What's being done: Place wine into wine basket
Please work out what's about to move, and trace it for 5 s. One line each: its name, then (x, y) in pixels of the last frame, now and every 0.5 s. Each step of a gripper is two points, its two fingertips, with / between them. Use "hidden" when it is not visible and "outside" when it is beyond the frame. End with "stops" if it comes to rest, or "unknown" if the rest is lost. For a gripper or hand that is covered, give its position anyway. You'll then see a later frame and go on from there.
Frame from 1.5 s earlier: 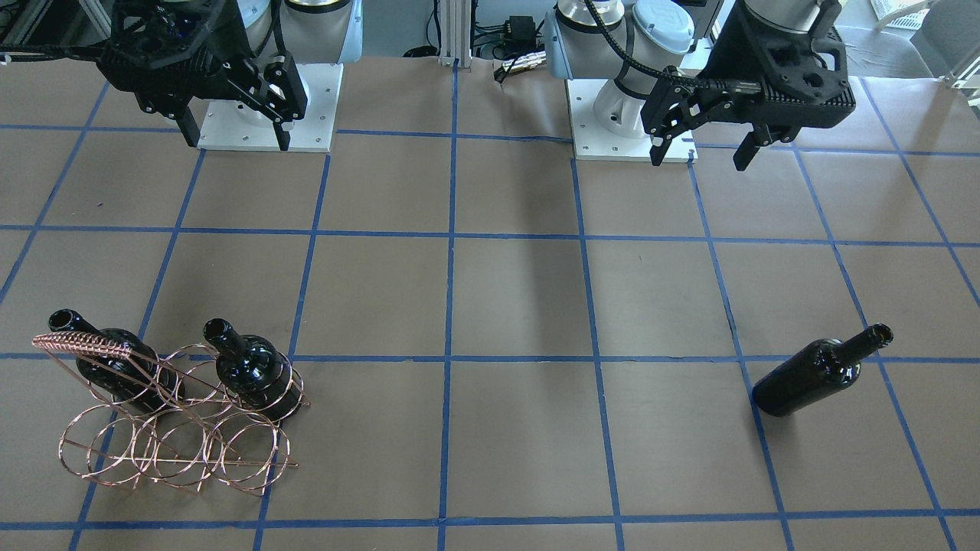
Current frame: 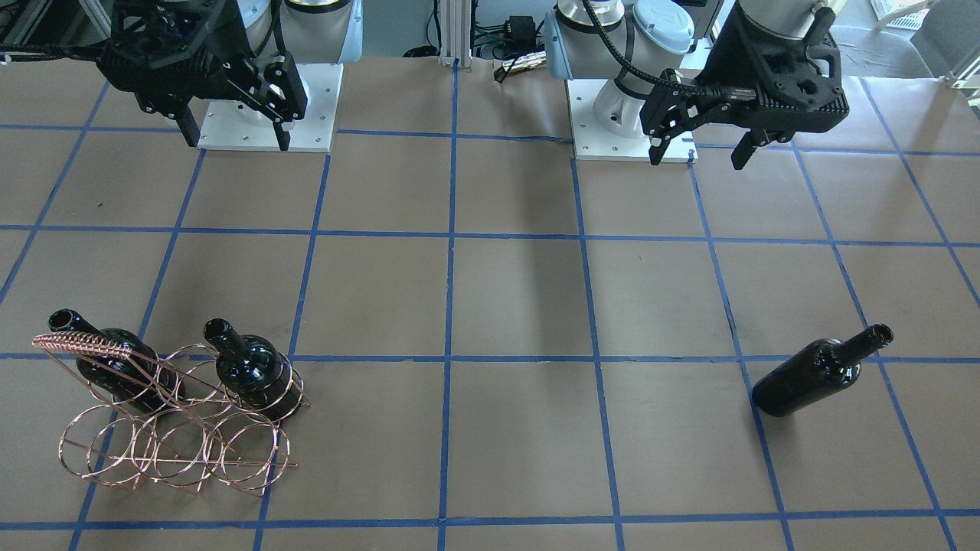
dark wine bottle: (813, 373) (813, 373) (813, 373) (813, 373) (813, 373) (813, 373) (813, 374) (814, 375) (814, 376) (776, 371) (697, 346)
robot's left gripper: (732, 166)/(656, 162) (777, 186)/(702, 185) (890, 258)/(816, 257) (924, 324)/(854, 327) (914, 352)/(847, 354) (900, 357)/(839, 359) (884, 350)/(831, 352) (869, 348)/(839, 349) (868, 350)/(846, 350) (827, 339)/(804, 341) (677, 297)/(652, 295)

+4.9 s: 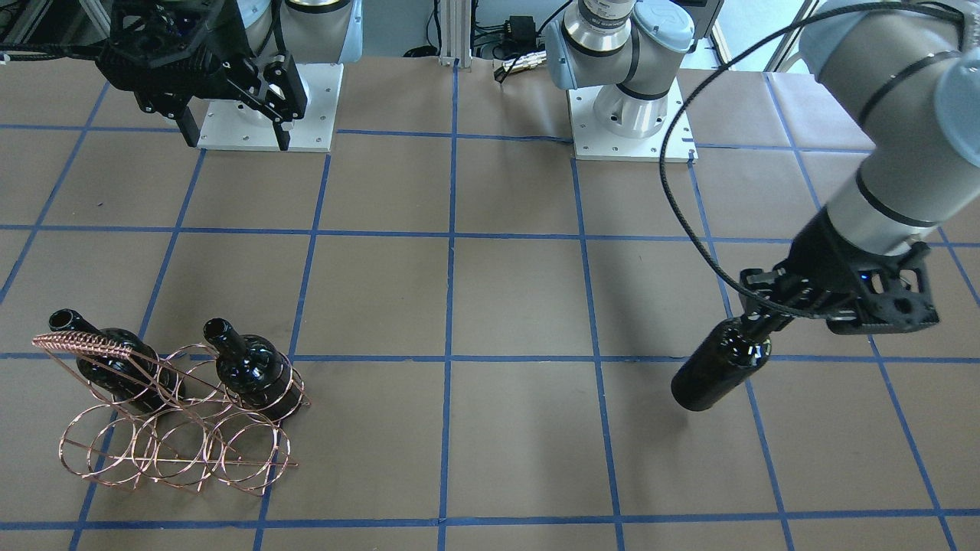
dark wine bottle: (724, 360) (632, 314) (540, 268) (494, 245) (491, 245) stops
robot's left gripper: (722, 311)/(698, 311) (579, 259)/(556, 255) (521, 220)/(500, 214) (511, 216)/(490, 210) (506, 217)/(486, 211) (503, 215)/(482, 209) (523, 210)/(464, 191) (629, 230)/(560, 223) (769, 243)/(699, 252) (791, 234)/(718, 242) (780, 230)/(708, 235)
robot's right gripper: (280, 148)/(195, 143) (281, 147)/(196, 142) (282, 147)/(198, 143) (283, 147)/(199, 143) (284, 146)/(201, 142) (284, 146)/(201, 142) (284, 146)/(201, 143) (302, 154)/(219, 149) (452, 183)/(376, 176) (512, 200)/(451, 190) (512, 213)/(455, 203)

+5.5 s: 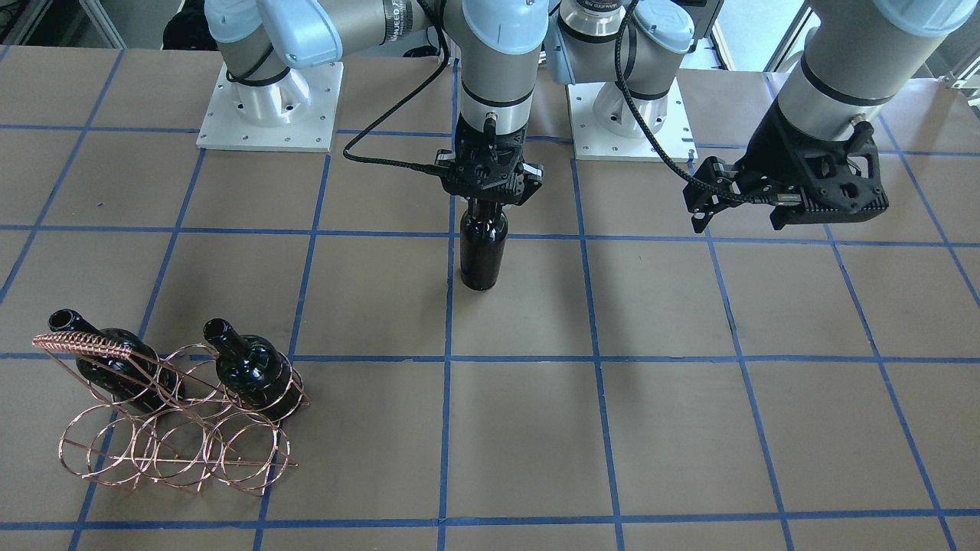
dark wine bottle: (484, 243) (484, 243) (484, 243) (484, 243) (484, 243) (450, 232) (410, 219) (295, 227) (171, 238) (156, 312) (159, 351)
robot's left gripper: (770, 224)/(698, 227) (768, 218)/(696, 221) (766, 215)/(694, 216) (763, 213)/(692, 213) (763, 212)/(692, 213) (760, 210)/(689, 210) stops
robot's right gripper: (499, 215)/(467, 209) (490, 214)/(481, 212) (502, 212)/(469, 207) (504, 207)/(465, 201) (496, 205)/(473, 202) (485, 195)/(463, 192) (393, 174)/(368, 172) (231, 167)/(203, 167) (129, 192)/(95, 192) (106, 279)/(70, 281) (116, 299)/(81, 301)

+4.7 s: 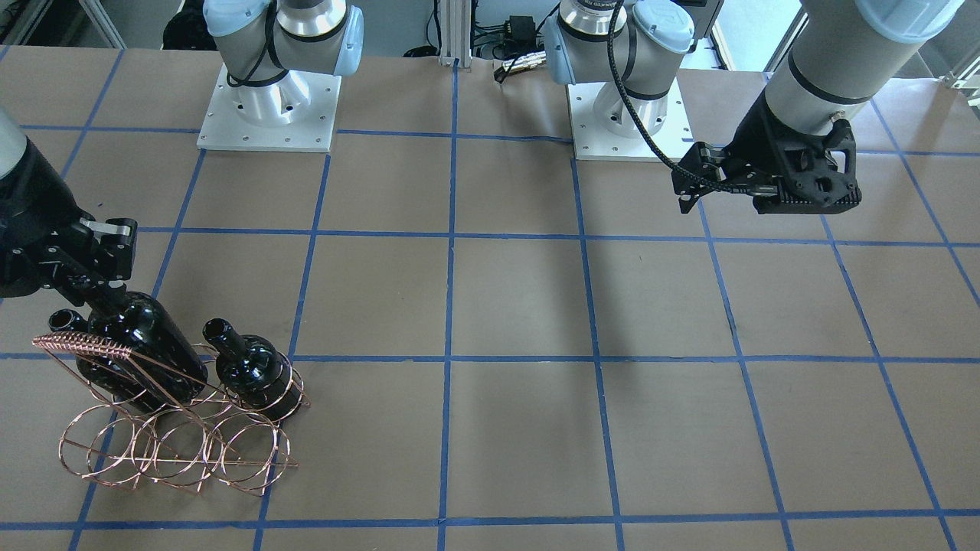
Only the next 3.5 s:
dark wine bottle: (152, 344) (164, 355) (176, 366) (182, 372) stops
robot's left gripper: (754, 208)/(685, 208) (755, 208)/(685, 208) (753, 209)/(684, 208) (753, 209)/(683, 209) (751, 210)/(681, 210) (739, 219)/(668, 216) (729, 211)/(654, 206) (727, 202)/(651, 196)
robot's right gripper: (111, 294)/(76, 296) (119, 300)/(84, 303) (140, 322)/(108, 325) (157, 344)/(127, 348) (160, 321)/(87, 328) (151, 198)/(50, 199) (217, 164)/(128, 156) (232, 175)/(145, 167)

